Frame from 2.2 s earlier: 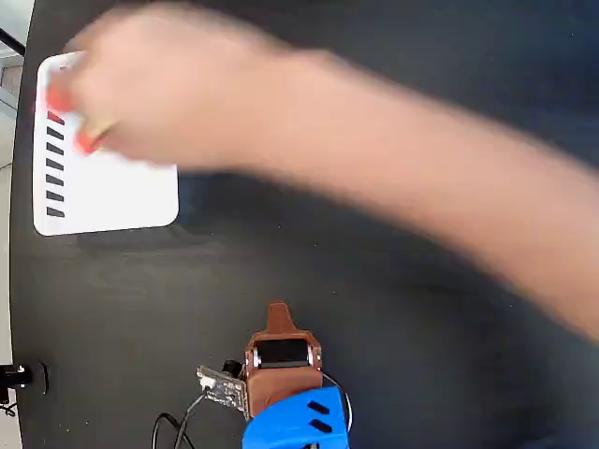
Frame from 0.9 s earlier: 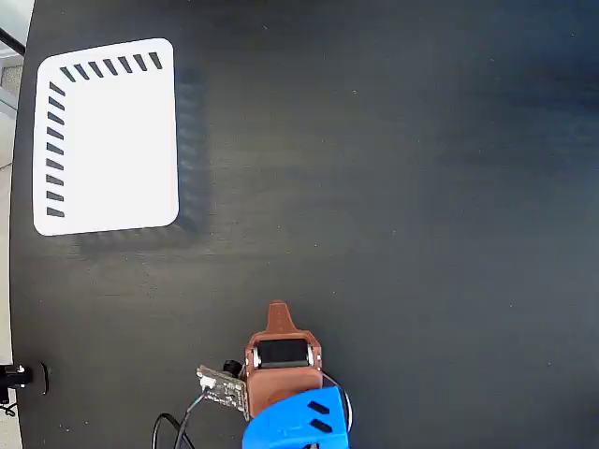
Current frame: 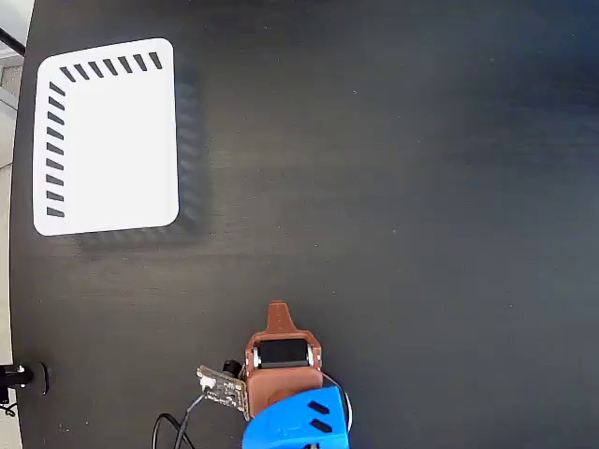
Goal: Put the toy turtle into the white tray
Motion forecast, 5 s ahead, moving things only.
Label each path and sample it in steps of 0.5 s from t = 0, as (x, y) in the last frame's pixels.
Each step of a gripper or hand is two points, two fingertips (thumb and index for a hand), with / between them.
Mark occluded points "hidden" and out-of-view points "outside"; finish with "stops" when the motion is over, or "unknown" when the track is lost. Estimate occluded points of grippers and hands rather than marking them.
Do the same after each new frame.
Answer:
red toy turtle with gold shell: hidden hidden hidden hidden (328, 209) (316, 213) (304, 217) (294, 220) (289, 217) (290, 207) (292, 205)
human hand: outside outside outside outside (307, 253)/(287, 187) (303, 258)/(283, 187) (299, 263)/(278, 186) (300, 262)/(271, 188) (316, 242)/(261, 189) (335, 227)/(270, 166) (377, 211)/(293, 135)

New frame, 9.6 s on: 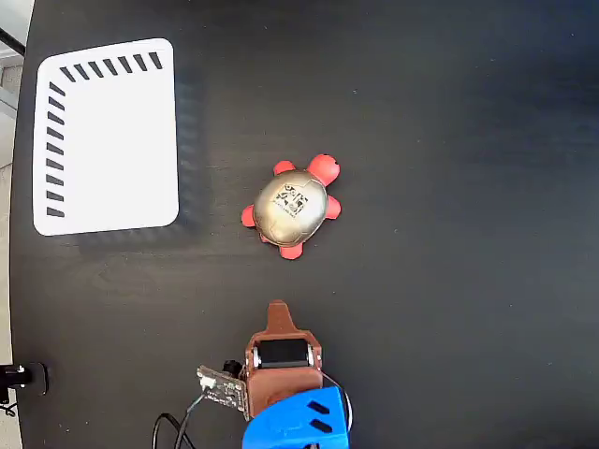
brown robot gripper: (278, 302)/(279, 308) (278, 302)/(279, 308) (278, 302)/(279, 308) (278, 302)/(279, 308) (278, 302)/(279, 308) (278, 302)/(279, 308) (278, 302)/(279, 308) (278, 303)/(279, 309) (275, 292)/(277, 298) (275, 262)/(278, 269) (278, 226)/(283, 233)

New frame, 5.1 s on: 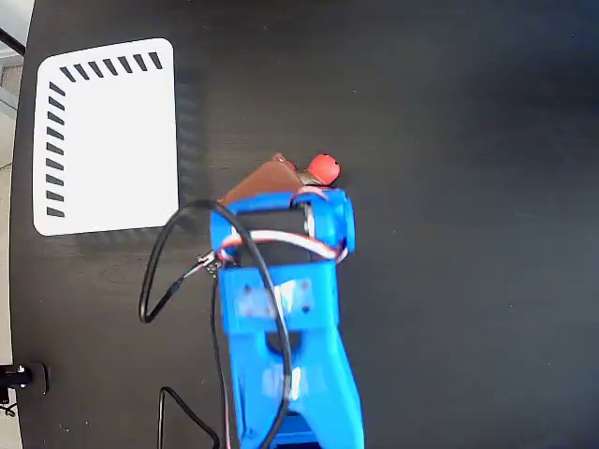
red toy turtle with gold shell: (292, 205) (292, 205) (292, 205) (292, 205) (291, 203) (292, 201) (252, 185) (147, 148) (110, 134) (99, 134) (100, 132)
brown robot gripper: (279, 216)/(285, 224) (265, 187)/(295, 222) (261, 160)/(315, 221) (256, 170)/(309, 226) (265, 182)/(304, 226) (273, 186)/(304, 225) (233, 170)/(264, 210) (127, 133)/(159, 173) (90, 120)/(122, 159) (68, 111)/(114, 160) (62, 108)/(116, 164)

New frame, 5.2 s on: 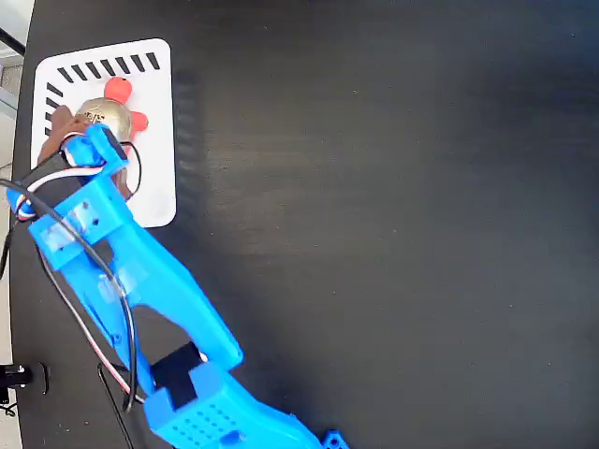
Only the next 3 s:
brown robot gripper: (63, 108)/(119, 166) (64, 101)/(111, 155) (164, 143)/(171, 158) (271, 218)/(272, 226) (280, 276)/(281, 284) (274, 300)/(275, 305) (271, 303)/(272, 308)

